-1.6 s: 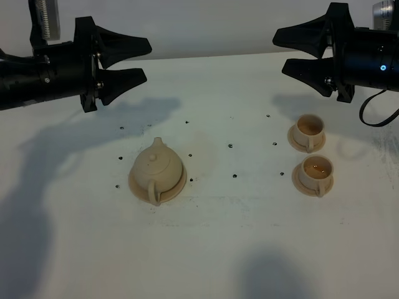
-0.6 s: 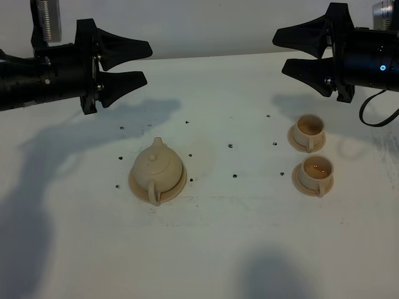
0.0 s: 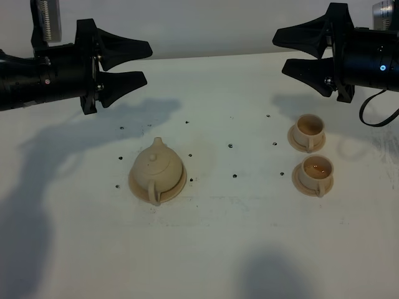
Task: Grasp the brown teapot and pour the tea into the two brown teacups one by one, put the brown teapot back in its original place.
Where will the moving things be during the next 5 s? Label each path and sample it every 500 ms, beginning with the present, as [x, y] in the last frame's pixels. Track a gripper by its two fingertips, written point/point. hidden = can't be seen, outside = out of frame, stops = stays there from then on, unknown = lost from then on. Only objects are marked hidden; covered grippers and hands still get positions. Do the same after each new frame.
left gripper: [152, 49]/[146, 78] [152, 49]/[146, 78] [152, 50]/[146, 77] [134, 40]/[126, 57] [102, 19]/[93, 27] [83, 34]/[75, 39] [66, 56]/[61, 59] [59, 59]/[55, 62] [60, 62]/[56, 65] stops
right gripper: [274, 37]/[283, 67] [274, 37]/[283, 67] [274, 37]/[283, 67] [276, 34]/[291, 55] [282, 27]/[302, 38] [324, 31]/[339, 39] [372, 38]/[381, 43] outside outside outside outside

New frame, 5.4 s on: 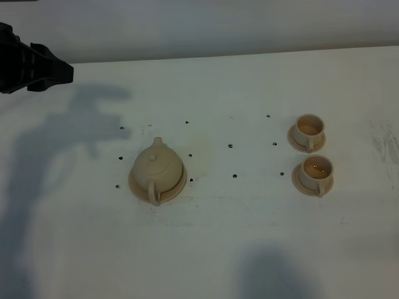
left gripper: [73, 73]/[69, 76] [77, 70]/[72, 72] [122, 91]/[115, 92] [179, 140]/[164, 134] [170, 156]/[152, 156] [161, 171]/[140, 177] [160, 179]/[137, 189] [166, 179]/[142, 189] [170, 177]/[144, 188] [170, 176]/[146, 187] [172, 178]/[149, 187]

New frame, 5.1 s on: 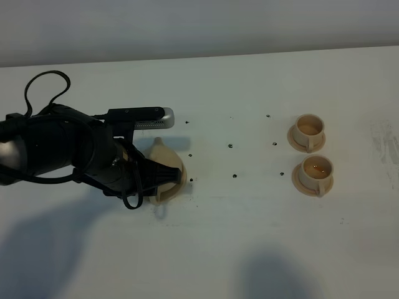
brown teapot: [157, 169] [157, 169] [157, 169] [157, 169] [157, 169] [159, 168] [163, 165] [177, 154] [205, 138] [236, 122] [257, 114]
left gripper: [172, 179]/[150, 188] [170, 179]/[150, 186] [167, 180]/[151, 185] [164, 182]/[152, 185] [161, 185]/[152, 186] [160, 184]/[153, 185] [162, 181]/[155, 181] [169, 170]/[163, 168] [195, 152]/[189, 149] [223, 134]/[218, 129] [241, 123]/[237, 118]

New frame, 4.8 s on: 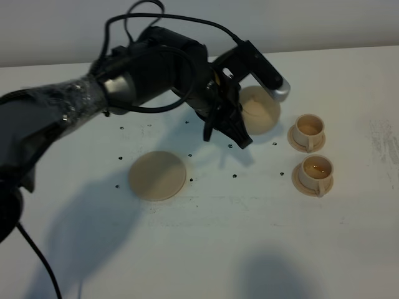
brown teapot: [257, 111] [258, 121] [257, 121] [261, 111] [263, 116] [267, 112] [278, 108] [279, 108] [279, 106] [280, 105] [282, 103]
left gripper: [242, 121]/[238, 116] [240, 128]/[236, 123] [237, 126]/[235, 120] [241, 115]/[238, 109] [243, 118]/[241, 112] [247, 113]/[246, 107] [257, 107]/[257, 101] [260, 105]/[260, 99] [261, 102]/[262, 96] [264, 100]/[265, 93] [266, 97]/[268, 91]

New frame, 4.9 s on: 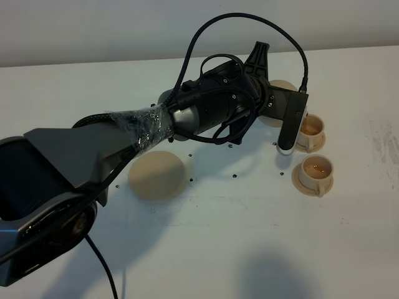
brown teapot: [281, 104] [286, 99] [283, 102] [281, 103] [281, 101] [286, 100] [286, 99] [284, 99] [281, 99] [282, 96] [283, 93]
left gripper: [265, 98]/[266, 92] [270, 94]/[272, 87] [268, 96]/[270, 90] [267, 97]/[269, 91] [267, 95]/[270, 89] [272, 94]/[275, 88] [272, 93]/[275, 87] [270, 92]/[273, 87] [268, 92]/[272, 87] [269, 89]/[273, 84] [270, 86]/[274, 81]

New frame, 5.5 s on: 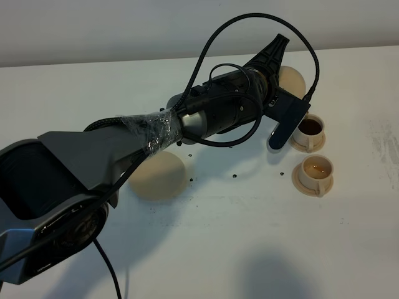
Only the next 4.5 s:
brown teapot: [284, 90] [286, 93] [288, 97] [283, 102] [273, 109] [267, 124] [267, 129] [269, 127] [274, 135] [278, 148]
left gripper: [271, 83]/[275, 78] [270, 88]/[273, 82] [270, 93]/[271, 87] [265, 102]/[264, 96] [256, 116]/[252, 111] [250, 132]/[246, 127] [250, 138]/[245, 133] [252, 136]/[248, 131] [255, 143]/[251, 138] [257, 154]/[254, 148]

